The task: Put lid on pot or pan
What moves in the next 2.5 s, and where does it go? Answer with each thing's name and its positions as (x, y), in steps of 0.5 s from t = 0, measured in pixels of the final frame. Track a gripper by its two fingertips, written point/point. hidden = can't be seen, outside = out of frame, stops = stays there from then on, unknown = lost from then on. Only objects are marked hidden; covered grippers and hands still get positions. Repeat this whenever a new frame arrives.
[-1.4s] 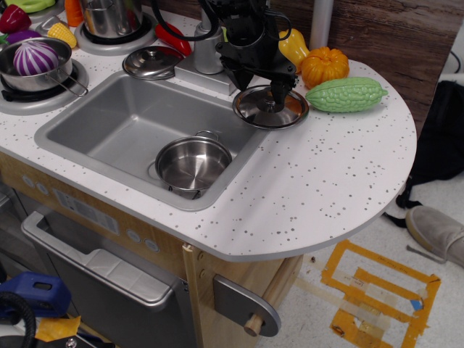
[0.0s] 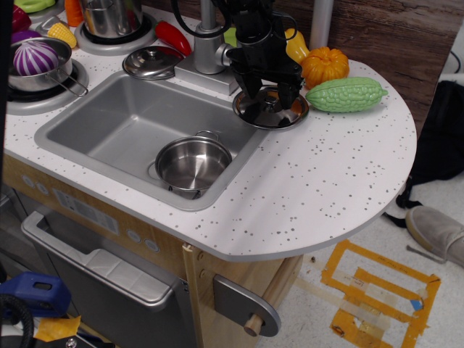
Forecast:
round steel pot lid: (270, 107) (271, 106) (272, 106) (261, 108) (243, 111) (228, 114)
black robot gripper: (252, 98)/(287, 108) (258, 99)/(283, 106) (264, 100)/(279, 104) (256, 102)/(268, 105) (238, 105)/(252, 108) (223, 107)/(239, 110)

